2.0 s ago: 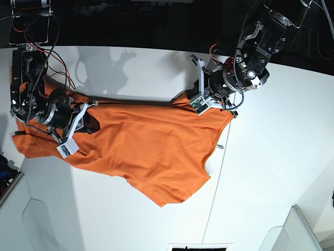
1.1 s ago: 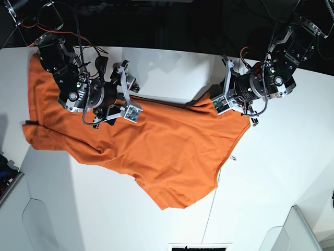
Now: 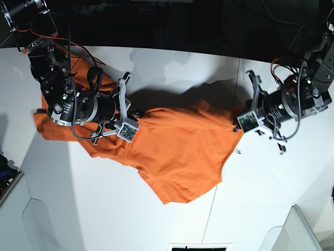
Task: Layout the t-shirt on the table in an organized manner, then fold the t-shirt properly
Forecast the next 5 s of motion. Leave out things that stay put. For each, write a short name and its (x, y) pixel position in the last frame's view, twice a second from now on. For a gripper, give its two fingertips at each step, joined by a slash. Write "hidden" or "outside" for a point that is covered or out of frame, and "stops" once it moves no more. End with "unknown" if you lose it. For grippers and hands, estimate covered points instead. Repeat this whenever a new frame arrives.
orange t-shirt: (146, 134) (145, 138) (145, 139) (146, 139) (146, 139) (148, 139) (154, 140) (158, 143) (161, 144) (163, 144) (165, 144)
robot's left gripper: (229, 122)/(228, 120) (219, 167)/(218, 166) (219, 163)/(217, 162) (230, 161)/(229, 160) (230, 159)/(229, 158) (230, 158)/(229, 157) (253, 169)/(252, 168) (235, 169)/(234, 168) (226, 152)/(225, 152) (236, 155)/(235, 154) (233, 155)/(232, 154)
robot's right gripper: (141, 121)/(140, 123) (119, 148)/(104, 159) (118, 159)/(100, 170) (131, 89)/(113, 104) (97, 55)/(81, 72) (84, 60)/(78, 66) (51, 78)/(51, 78) (32, 116)/(28, 118) (48, 128)/(31, 135) (49, 114)/(31, 122) (63, 115)/(46, 128)

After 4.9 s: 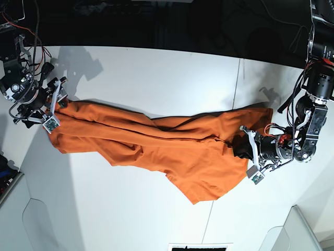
orange t-shirt: (165, 144) (165, 144) (165, 144) (165, 144) (164, 144) (163, 144) (158, 133) (152, 115) (151, 111) (153, 117) (156, 124)
robot's left gripper: (233, 155)/(232, 154) (233, 154)/(232, 153) (232, 154)/(231, 153) (232, 154)/(231, 153) (232, 154)/(231, 153) (242, 168)/(241, 167) (244, 106)/(244, 104) (238, 67)/(236, 51) (217, 98)/(212, 82) (161, 90)/(155, 77) (193, 98)/(188, 91)
robot's right gripper: (63, 114)/(46, 126) (58, 121)/(41, 134) (58, 117)/(42, 128) (58, 118)/(42, 130) (54, 123)/(50, 126) (41, 144)/(40, 145) (24, 118)/(23, 118) (34, 80)/(22, 86) (30, 131)/(16, 133) (56, 152)/(44, 155) (80, 143)/(80, 143)

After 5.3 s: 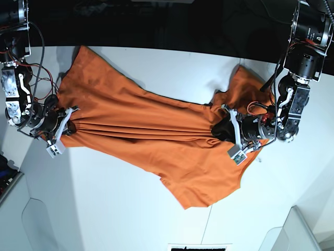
orange t-shirt: (158, 128) (159, 120) (160, 122) (161, 123) (163, 121) (164, 118) (163, 117) (164, 119) (164, 122) stops
robot's left gripper: (216, 134)/(211, 128) (187, 141)/(183, 134) (176, 103)/(174, 94) (158, 87)/(154, 79) (206, 124)/(202, 120) (221, 145)/(217, 142) (209, 134)/(206, 130) (207, 97)/(204, 94) (218, 146)/(214, 142) (229, 156)/(225, 151) (246, 140)/(243, 136)
robot's right gripper: (71, 135)/(71, 135) (98, 104)/(98, 104) (132, 172)/(132, 172) (138, 171)/(138, 171) (105, 153)/(105, 153) (110, 120)/(110, 120) (105, 186)/(105, 186) (92, 161)/(92, 161) (97, 112)/(97, 112) (95, 147)/(95, 147) (86, 149)/(85, 149)

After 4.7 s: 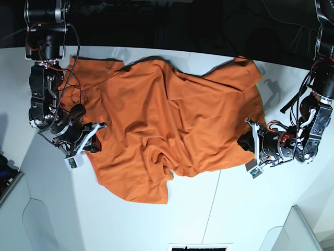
orange t-shirt: (164, 122) (163, 124) (159, 127) (153, 131) (146, 134) (146, 134) (146, 134) (146, 134) stops
robot's left gripper: (237, 145)/(234, 141) (242, 148)/(239, 143) (253, 182)/(249, 178) (237, 136)/(234, 132) (240, 150)/(236, 146) (261, 160)/(258, 155) (256, 121)/(248, 106) (252, 107)/(252, 106) (244, 56)/(244, 55) (262, 88)/(259, 78) (263, 95)/(255, 79)
robot's right gripper: (97, 154)/(97, 154) (73, 149)/(73, 149) (70, 159)/(70, 159) (100, 146)/(100, 146) (64, 143)/(64, 144) (61, 154)/(61, 154) (64, 152)/(64, 152) (64, 152)/(64, 152) (62, 152)/(61, 152) (29, 157)/(29, 157) (40, 98)/(34, 96)

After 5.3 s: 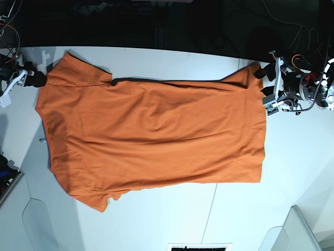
orange t-shirt: (147, 131) (147, 131) (147, 131) (147, 131) (146, 127) (145, 124) (145, 123) (146, 122) (146, 122) (147, 122) (148, 128)
robot's left gripper: (258, 90)/(251, 73) (285, 104)/(273, 97) (262, 74)/(252, 70) (260, 81)/(251, 77) (268, 85)/(267, 84) (269, 92)/(268, 92) (269, 92)/(269, 91) (270, 91)/(269, 90) (270, 91)/(269, 90) (270, 91)/(269, 90) (275, 108)/(274, 107)
robot's right gripper: (42, 88)/(35, 86) (42, 87)/(36, 86) (47, 87)/(41, 85) (59, 89)/(53, 87) (46, 84)/(45, 84) (36, 86)/(32, 85) (42, 74)/(36, 73) (37, 70)/(28, 69) (40, 68)/(32, 67) (56, 64)/(56, 64) (49, 86)/(48, 86)

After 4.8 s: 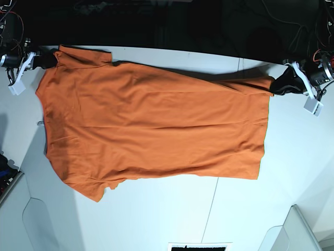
orange t-shirt: (147, 122) (150, 138) (152, 140) (152, 140) (152, 140) (152, 140) (151, 135) (146, 121) (141, 110) stops
robot's left gripper: (270, 94)/(270, 93) (280, 116)/(280, 116) (266, 118)/(265, 117) (277, 125)/(271, 122) (282, 103)/(272, 99) (265, 97)/(255, 94) (263, 102)/(262, 102) (264, 87)/(263, 86) (263, 86)/(258, 82) (279, 95)/(273, 91) (276, 116)/(267, 108)
robot's right gripper: (53, 68)/(52, 69) (43, 112)/(43, 112) (48, 128)/(48, 128) (46, 140)/(36, 136) (36, 113)/(27, 109) (61, 113)/(53, 108) (69, 121)/(68, 120) (50, 92)/(49, 92) (50, 83)/(44, 81) (25, 90)/(17, 88) (10, 129)/(1, 126)

